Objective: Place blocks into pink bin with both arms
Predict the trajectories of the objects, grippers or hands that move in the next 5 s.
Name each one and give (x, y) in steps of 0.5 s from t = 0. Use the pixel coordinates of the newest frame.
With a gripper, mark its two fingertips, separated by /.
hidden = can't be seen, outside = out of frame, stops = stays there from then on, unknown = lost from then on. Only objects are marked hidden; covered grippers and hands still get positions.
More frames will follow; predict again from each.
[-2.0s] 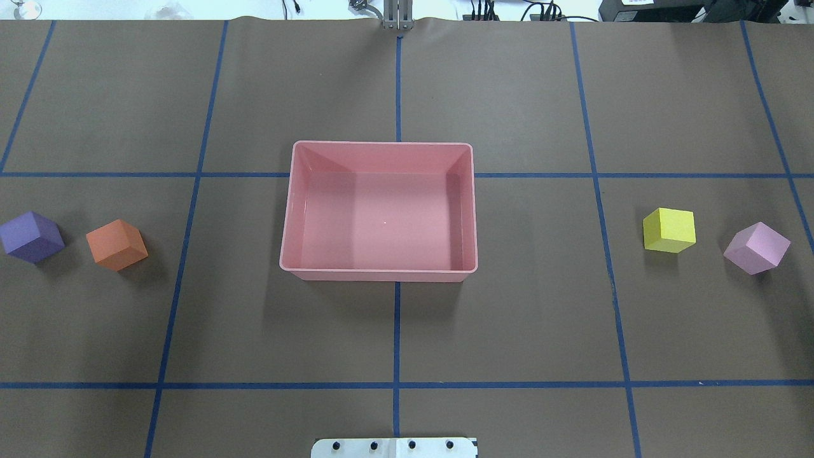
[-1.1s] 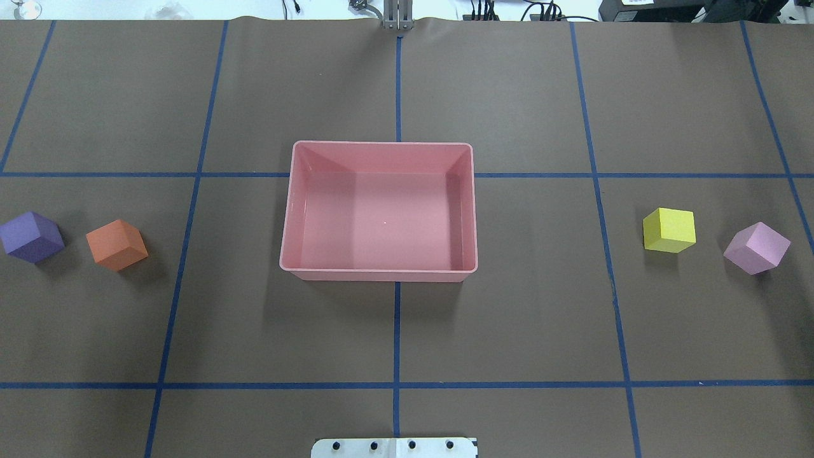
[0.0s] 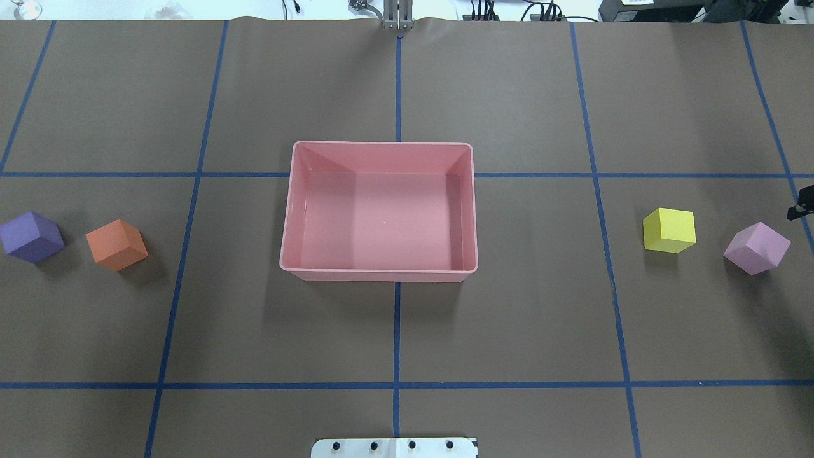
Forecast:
light pink block: (757, 248) (757, 248) (757, 249) (758, 249) (745, 243) (675, 210) (604, 177) (527, 172) (441, 201) (419, 215) (412, 227)
robot's left gripper: outside outside outside outside outside outside outside outside outside outside/(39, 168) (51, 214)/(101, 193)
robot's right gripper: (792, 215)/outside (767, 223)/(813, 247) (751, 233)/(798, 256) (746, 238)/(792, 260) (744, 239)/(786, 259) (739, 223)/(767, 239) (638, 152)/(668, 169) (483, 153)/(511, 172) (418, 189)/(446, 207) (407, 203)/(442, 224) (414, 175)/(458, 204)

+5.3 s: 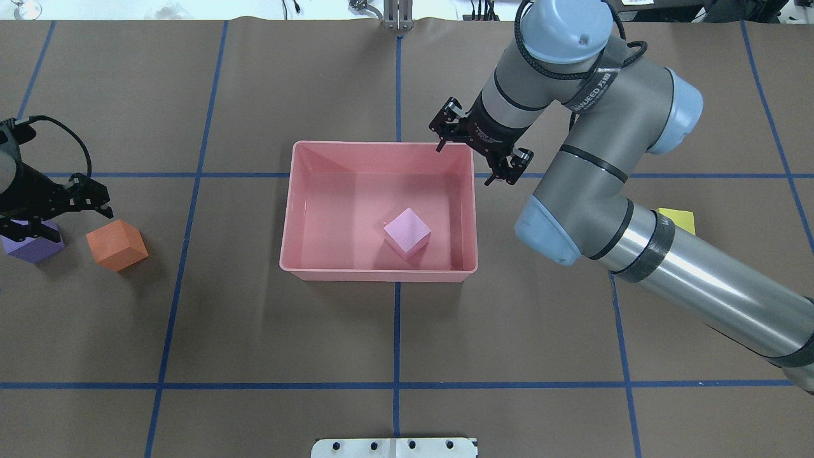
orange block: (117, 244) (117, 244) (117, 244) (117, 244) (160, 224) (251, 197) (311, 201) (327, 219) (334, 228) (331, 233) (327, 238)
robot's left gripper: (60, 235)/(110, 214) (72, 246)/(120, 225) (90, 251)/(137, 231) (98, 251)/(136, 236) (142, 232)/(174, 217) (239, 181)/(273, 161) (296, 206)/(329, 189) (310, 225)/(341, 211) (317, 230)/(348, 217) (312, 230)/(354, 213) (311, 220)/(360, 199)
robot's right gripper: (441, 151)/(484, 181) (460, 147)/(504, 175) (467, 148)/(510, 177) (473, 147)/(516, 176) (534, 151)/(579, 177) (641, 175)/(692, 190) (685, 197)/(737, 205) (669, 214)/(717, 219) (664, 224)/(711, 228) (656, 225)/(703, 229) (649, 233)/(694, 237)

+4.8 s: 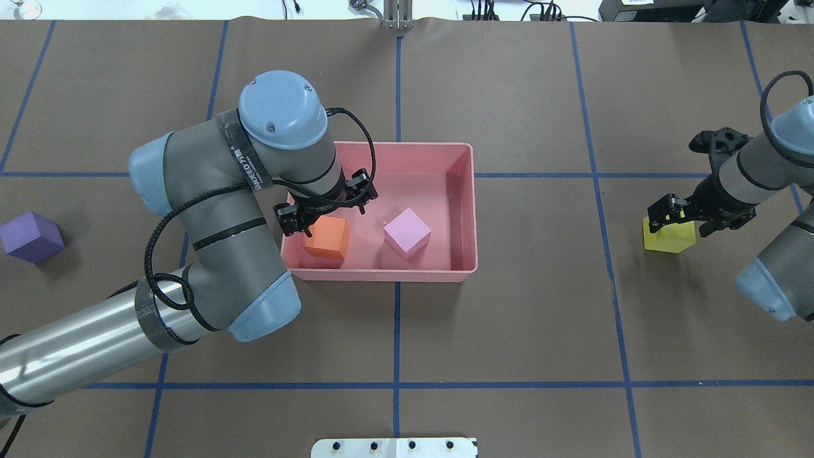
yellow block: (669, 230) (645, 206) (620, 182) (526, 181) (417, 185) (378, 191) (369, 195) (363, 203) stops
purple block: (32, 237) hidden hidden hidden (32, 237) (32, 237) (32, 237) (32, 237) (35, 235) (38, 233) (56, 226)
robot's left gripper: (311, 229)/(359, 209) (296, 192)/(348, 168) (183, 169)/(239, 156) (20, 150)/(76, 152) outside/(6, 146) outside/(4, 148) outside/(27, 152) outside/(37, 193) outside/(40, 219) (1, 251)/(50, 231) (39, 236)/(69, 223)
robot's right gripper: (652, 229)/(699, 233) (653, 236)/(685, 238) (624, 196)/(654, 201) (478, 171)/(510, 183) (396, 179)/(425, 195) (364, 186)/(391, 202) (356, 187)/(383, 203) (347, 180)/(391, 206) (348, 173)/(392, 199) (377, 157)/(420, 185) (444, 139)/(487, 170)

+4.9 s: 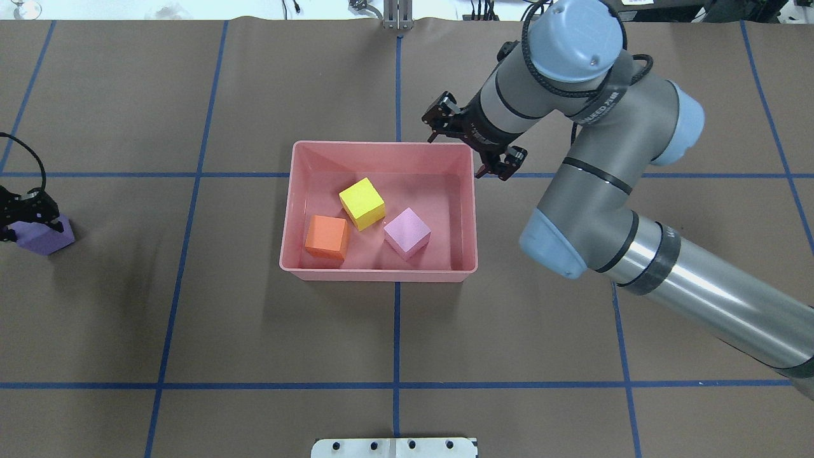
purple block: (41, 232) (127, 201) (213, 170) (354, 226) (363, 232) (371, 248) stops
robot's left gripper: (27, 243)/(60, 229) (121, 187)/(149, 170) (273, 194)/(303, 173) (340, 235)/(368, 216) (354, 243)/(381, 226) (348, 250)/(391, 224) (289, 219)/(338, 192) (99, 192)/(154, 184) outside outside outside
robot's right gripper: (431, 142)/(474, 173) (518, 140)/(562, 167) (577, 156)/(624, 176) (590, 160)/(637, 177) (591, 161)/(638, 178) (593, 159)/(640, 177) (640, 151)/(688, 170) (743, 157)/(796, 169) outside outside outside

